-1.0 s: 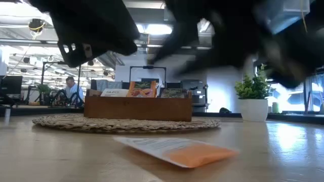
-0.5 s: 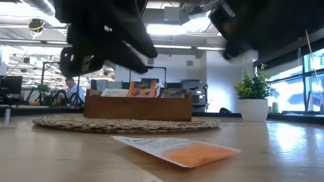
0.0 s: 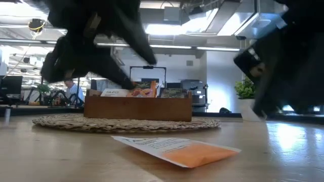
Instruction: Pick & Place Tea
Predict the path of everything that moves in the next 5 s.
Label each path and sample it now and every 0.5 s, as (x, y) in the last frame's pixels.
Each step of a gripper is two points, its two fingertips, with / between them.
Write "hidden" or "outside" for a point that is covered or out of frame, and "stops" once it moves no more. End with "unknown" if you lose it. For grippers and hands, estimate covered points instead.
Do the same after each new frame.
white and orange Tazo tea packet: (177, 149) (177, 149) (165, 145) (159, 111) (154, 78) (138, 47) (115, 48) (111, 80) (112, 91) (111, 94) (111, 96)
robot's left gripper: (136, 86)/(155, 63) (122, 140)/(144, 124) (128, 155)/(152, 138) (137, 149)/(146, 142) (135, 140)/(136, 140) (119, 34)/(119, 34) (112, 42)/(112, 42) (114, 71)/(114, 71) (118, 80)/(118, 80) (113, 80)/(112, 80) (119, 45)/(119, 42)
robot's right gripper: (295, 98)/(260, 107) (285, 155)/(254, 151) (229, 160)/(215, 155) outside/(221, 175) outside/(224, 178) (248, 114)/(231, 116) (228, 100)/(223, 103) (199, 98)/(199, 101) (199, 97)/(199, 100) (199, 97)/(199, 101) (206, 42)/(206, 51)

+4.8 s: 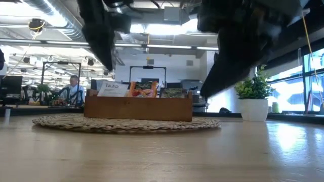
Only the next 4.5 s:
robot's left gripper: (111, 73)/(111, 73) (107, 10)/(106, 4) (96, 9)/(94, 1) (89, 18)/(86, 11) (89, 40)/(87, 34) (90, 49)/(89, 43) stops
robot's right gripper: (201, 96)/(201, 100) (271, 17)/(265, 30) outside outside outside (283, 25)/(273, 33) stops

